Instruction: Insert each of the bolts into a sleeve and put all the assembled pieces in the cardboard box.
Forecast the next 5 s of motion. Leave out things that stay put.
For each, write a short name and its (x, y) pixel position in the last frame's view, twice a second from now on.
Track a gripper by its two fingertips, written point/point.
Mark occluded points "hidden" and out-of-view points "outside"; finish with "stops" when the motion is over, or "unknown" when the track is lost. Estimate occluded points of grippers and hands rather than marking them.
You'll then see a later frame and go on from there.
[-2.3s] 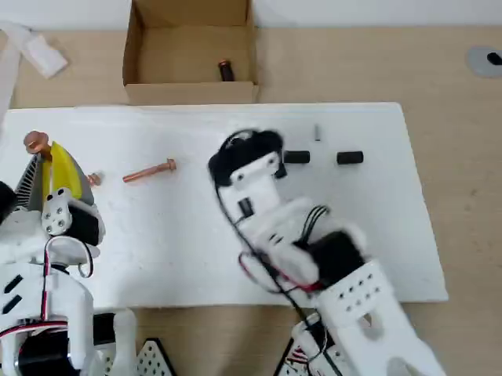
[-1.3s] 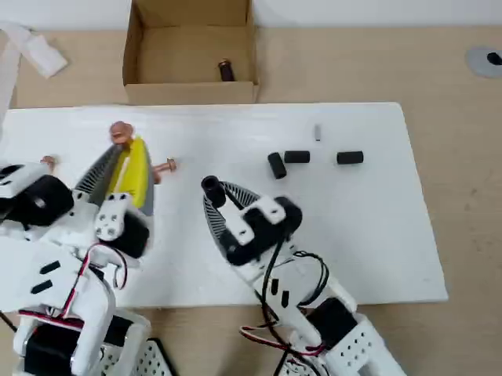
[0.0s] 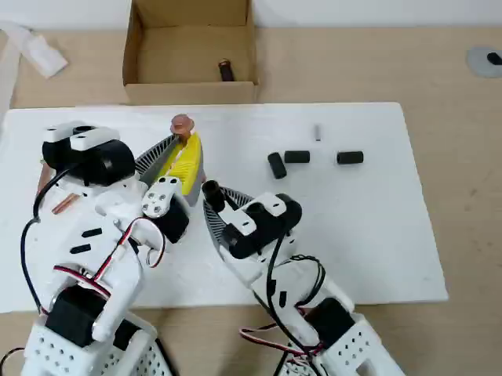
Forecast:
copper bolt: (184, 137) (188, 140) (188, 135) (190, 135) (202, 140) (206, 170) (223, 179) (229, 143) hidden hidden hidden
black sleeve: (213, 195) (213, 190) (213, 188) (214, 185) (215, 187) hidden (227, 182) (229, 145) hidden hidden hidden
left gripper: (179, 136)/(195, 134) (182, 138)/(200, 136) (181, 131)/(199, 129) (183, 131)/(201, 128) (194, 137)/(212, 136) (197, 157)/(221, 160) (186, 160)/(216, 164) (126, 143)/(139, 143) (99, 147)/(108, 146) (90, 151)/(100, 150) (87, 152)/(96, 150)
right gripper: (205, 201)/(222, 188) (204, 196)/(221, 182) (204, 194)/(220, 178) (204, 191)/(220, 175) (206, 193)/(221, 175) (206, 193)/(222, 176) (214, 187)/(233, 172) (217, 146)/(237, 133) (222, 82)/(239, 74) (225, 62)/(240, 57) (227, 73)/(241, 69)

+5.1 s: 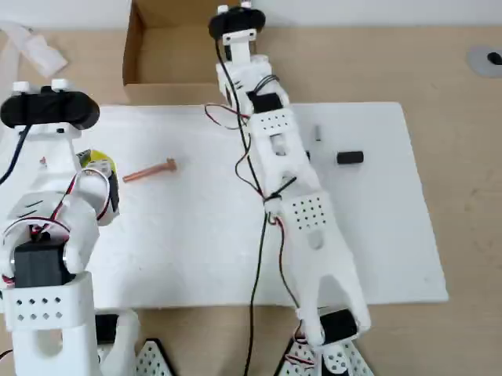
copper bolt: (43, 182) hidden hidden hidden hidden hidden hidden hidden (85, 186) (94, 216) (97, 221)
left gripper: (86, 152)/(96, 150) (66, 165)/(84, 163) (45, 179)/(73, 176) (39, 178)/(66, 174) (36, 172)/(59, 168) (33, 167)/(53, 162) (29, 152)/(44, 147) (33, 141)/(44, 139) (79, 175)/(91, 174) (87, 203)/(100, 202) (90, 208)/(103, 207)
right gripper: (227, 75)/(242, 71) (225, 76)/(244, 72) (222, 77)/(246, 72) (227, 78)/(251, 73) (234, 79)/(258, 74) (240, 80)/(264, 76) (249, 83)/(273, 79) (269, 98)/(293, 95) (312, 144)/(336, 141) (292, 161)/(315, 155) (284, 160)/(307, 154)

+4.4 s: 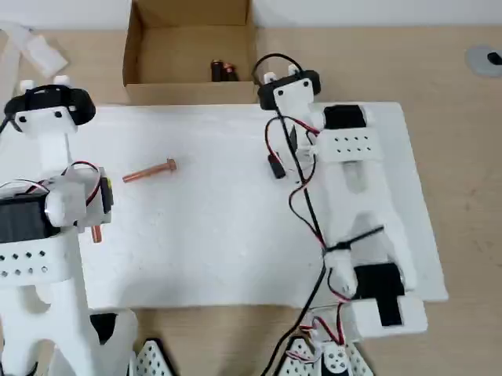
copper bolt: (93, 215) (97, 220) (100, 225) (103, 229) (102, 229) (101, 230) (100, 232) (100, 234) stops
left gripper: (86, 202)/(99, 201) (90, 207)/(102, 206) (93, 212)/(106, 211) (95, 216)/(108, 215) (95, 216)/(107, 215) (94, 218)/(106, 217) (93, 220)/(106, 219) stops
right gripper: (293, 161)/(317, 155) (286, 160)/(309, 154) (278, 160)/(301, 153) (270, 161)/(294, 153) (265, 169)/(288, 158) (263, 173)/(286, 161) (262, 175)/(286, 162) (260, 176)/(284, 162) (260, 177)/(283, 163) (262, 177)/(282, 165) (264, 176)/(280, 166)

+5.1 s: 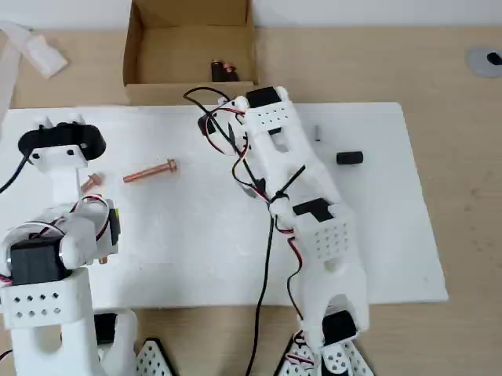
copper bolt: (100, 237) (100, 237) (100, 237) (96, 218) (88, 187) (80, 156) (124, 112) (191, 116) (201, 129) (210, 144) (211, 157)
black sleeve: hidden hidden hidden hidden hidden (327, 193) (309, 187) (239, 197) (229, 196) (220, 204) (219, 207)
left gripper: (93, 224)/(106, 222) (93, 224)/(106, 222) (93, 224)/(106, 222) (89, 208)/(102, 206) (81, 182)/(95, 179) (73, 156)/(89, 152) (117, 114)/(136, 110) (184, 114)/(204, 112) (194, 125)/(215, 123) (202, 139)/(224, 139) (202, 152)/(223, 154)
right gripper: (264, 176)/(280, 167) (267, 178)/(283, 169) (270, 180)/(286, 171) (280, 185)/(298, 176) (294, 193)/(315, 182) (309, 200)/(333, 189) (296, 194)/(320, 182) (228, 204)/(249, 190) (218, 203)/(238, 188) (212, 211)/(229, 193) (211, 215)/(228, 197)

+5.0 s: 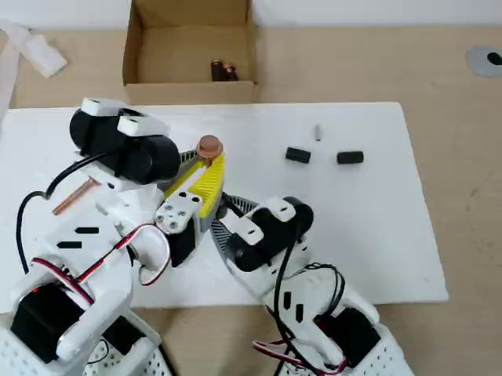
copper bolt: (210, 157) (214, 161) (219, 163) (224, 162) (218, 156) (216, 156) (206, 168) (203, 174) (206, 170) stops
left gripper: (202, 152)/(223, 154) (206, 155)/(227, 158) (211, 156)/(231, 160) (216, 155)/(236, 160) (211, 149)/(230, 153) (209, 150)/(228, 154) (198, 162)/(218, 165) (194, 167)/(214, 170) (197, 164)/(219, 166) (198, 161)/(220, 162) (202, 163)/(222, 165)

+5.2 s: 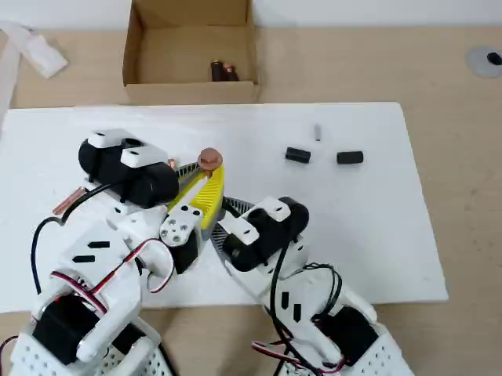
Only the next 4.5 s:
copper bolt: (210, 170) (213, 175) (218, 187) (231, 184) (238, 182) hidden hidden hidden hidden hidden
black sleeve: (218, 207) hidden hidden hidden (238, 185) hidden hidden hidden hidden hidden
left gripper: (202, 164)/(223, 165) (204, 163)/(229, 170) (207, 173)/(237, 182) (166, 159)/(182, 162) (125, 157)/(134, 156) (102, 170)/(111, 168) (102, 175)/(111, 173) (100, 178)/(113, 176) (87, 183)/(109, 185) (72, 186)/(100, 196)
right gripper: (210, 215)/(227, 197) (210, 216)/(227, 198) (213, 213)/(230, 197) (220, 195)/(242, 182) (221, 143)/(243, 133) (214, 66)/(231, 60) (211, 55)/(227, 50) (210, 69)/(226, 63) (211, 72)/(232, 65) (211, 77)/(237, 67)

